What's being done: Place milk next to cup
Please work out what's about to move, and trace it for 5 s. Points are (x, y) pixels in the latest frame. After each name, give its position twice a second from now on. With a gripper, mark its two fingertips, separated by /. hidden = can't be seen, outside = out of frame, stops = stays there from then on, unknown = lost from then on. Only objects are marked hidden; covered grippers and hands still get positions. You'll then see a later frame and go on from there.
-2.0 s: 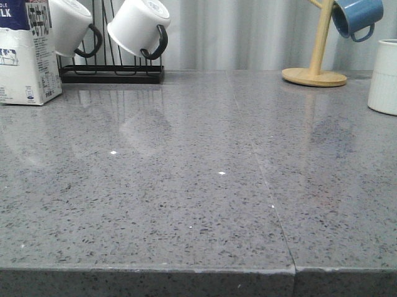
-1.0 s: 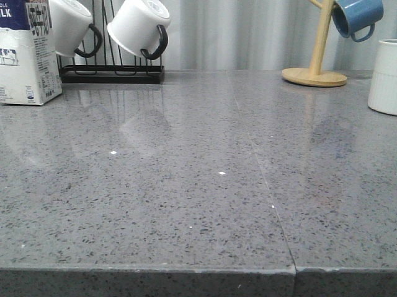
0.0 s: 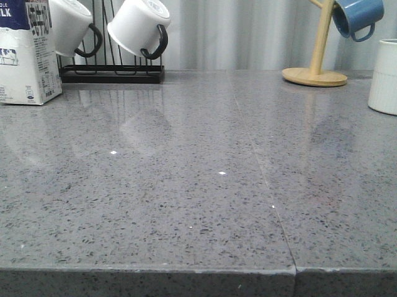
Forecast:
white HOME mug: (395, 77) (395, 77) (395, 77) (395, 77) (390, 73) (354, 56) (254, 54) (239, 83) stops
robot's right gripper: outside outside outside outside outside (391, 40)/(394, 40) (275, 61)/(278, 61) (263, 76)/(269, 76) (289, 79)/(303, 78) outside outside

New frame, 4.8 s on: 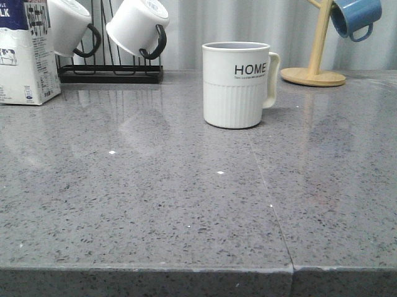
blue and white milk carton: (25, 47) (25, 47) (25, 47) (25, 47) (25, 47) (22, 41) (19, 34) (56, 31) (140, 49) (162, 56) (169, 57)
robot's left gripper: outside outside outside outside outside/(3, 6) outside/(17, 1) outside outside outside outside outside

